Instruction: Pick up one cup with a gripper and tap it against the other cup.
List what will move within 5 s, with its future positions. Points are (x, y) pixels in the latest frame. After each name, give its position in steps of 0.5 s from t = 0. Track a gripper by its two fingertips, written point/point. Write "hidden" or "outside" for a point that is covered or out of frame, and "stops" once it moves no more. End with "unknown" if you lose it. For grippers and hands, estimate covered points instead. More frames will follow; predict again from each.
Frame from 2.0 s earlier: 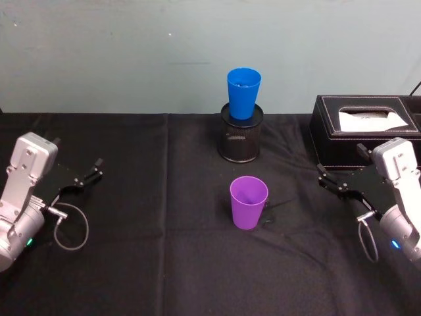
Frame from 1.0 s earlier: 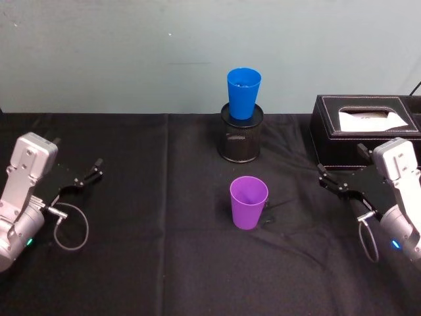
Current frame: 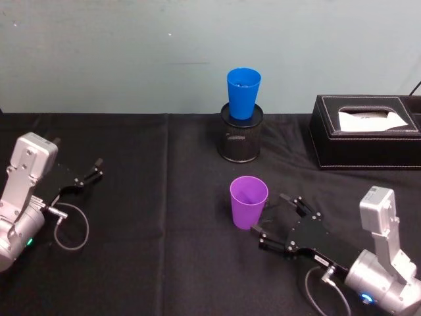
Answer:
purple plastic cup: (249, 201) (249, 201) (248, 201) (246, 199) (249, 194) (254, 172) (257, 156) (259, 140) stops
robot's right gripper: (252, 228)/(279, 198) (239, 213)/(267, 188) (231, 201)/(258, 177) (225, 198)/(252, 175) (228, 195)/(249, 176) (237, 155)/(259, 139) (238, 130)/(260, 114) stops

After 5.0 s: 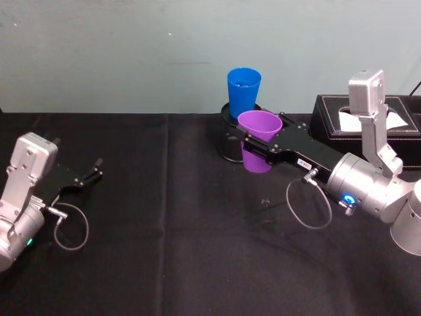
purple plastic cup: (259, 140) (259, 140) (259, 140) (259, 140) (259, 140) (259, 140) (258, 134) (256, 127) (254, 120) (251, 112) (250, 105)
robot's right gripper: (238, 130)/(260, 114) (238, 130)/(260, 114) (238, 130)/(260, 114) (238, 130)/(260, 114) (238, 130)/(260, 114) (238, 130)/(260, 114) (239, 133)/(261, 117) (235, 126)/(256, 110) (235, 111)/(257, 97) (233, 102)/(254, 90) (231, 94)/(253, 83)

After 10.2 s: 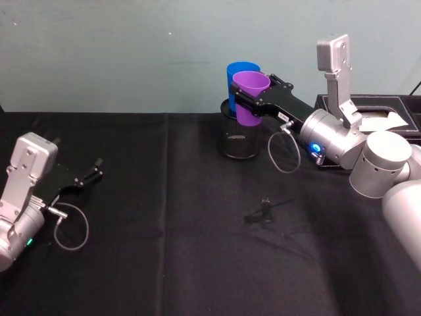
purple plastic cup: (251, 97) (251, 97) (252, 123) (253, 148) (253, 180) (254, 196) (253, 200) stops
robot's right gripper: (232, 87)/(254, 75) (232, 87)/(254, 75) (230, 90)/(252, 78) (231, 126)/(253, 111) (235, 177)/(258, 159) (233, 191)/(256, 173) (234, 191)/(258, 175) (230, 194)/(262, 172) (251, 150)/(287, 128) (290, 149)/(330, 137) (293, 158)/(333, 149)

